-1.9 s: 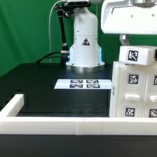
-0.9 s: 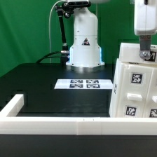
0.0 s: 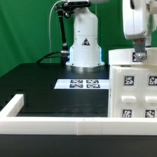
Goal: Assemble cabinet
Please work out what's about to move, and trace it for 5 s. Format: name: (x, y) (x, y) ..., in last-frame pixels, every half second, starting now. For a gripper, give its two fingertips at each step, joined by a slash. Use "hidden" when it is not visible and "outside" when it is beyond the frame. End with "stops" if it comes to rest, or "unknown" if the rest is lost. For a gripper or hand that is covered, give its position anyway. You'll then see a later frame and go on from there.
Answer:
gripper: (146, 54)/(142, 59) (149, 46)/(147, 50) (146, 45)/(151, 48) (141, 46)/outside (133, 48)/outside (130, 47)/outside (131, 48)/outside (132, 49)/(153, 46) (131, 52)/(153, 48) (132, 54)/(148, 51) (131, 54)/(149, 51)

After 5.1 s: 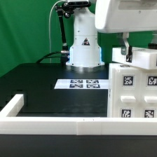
white cabinet top: (139, 58) (141, 58) (139, 58) (140, 59) (144, 58) (146, 57) (146, 57) (139, 59) (137, 59) stops
white cabinet body with doors: (137, 94) (137, 94) (137, 94) (138, 94) (139, 93) (142, 92) (142, 93) (137, 94) stops
gripper: (130, 54)/(150, 52) (127, 53)/(154, 53) (128, 53)/(154, 54) (134, 52)/(152, 55) (141, 52)/(148, 55) (152, 51)/(149, 54) (151, 52)/(149, 55) (151, 52)/(149, 56) (155, 42)/(154, 43) (150, 48)/outside (141, 48)/outside

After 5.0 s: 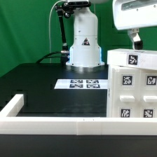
gripper: (141, 48)/outside (134, 46)/outside (128, 46)/outside (130, 49)/(154, 46) (129, 52)/(151, 48) (127, 56)/(151, 52) (130, 56)/(147, 54) (128, 56)/(149, 54) (126, 55)/(152, 55) (126, 54)/(152, 56) (134, 54)/(149, 57)

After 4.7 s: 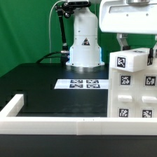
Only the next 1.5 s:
white cabinet top: (136, 60) (139, 59) (141, 59) (140, 59)
gripper: (128, 54)/(151, 56) (137, 53)/(147, 57) (142, 53)/(142, 57) (143, 53)/(143, 58)

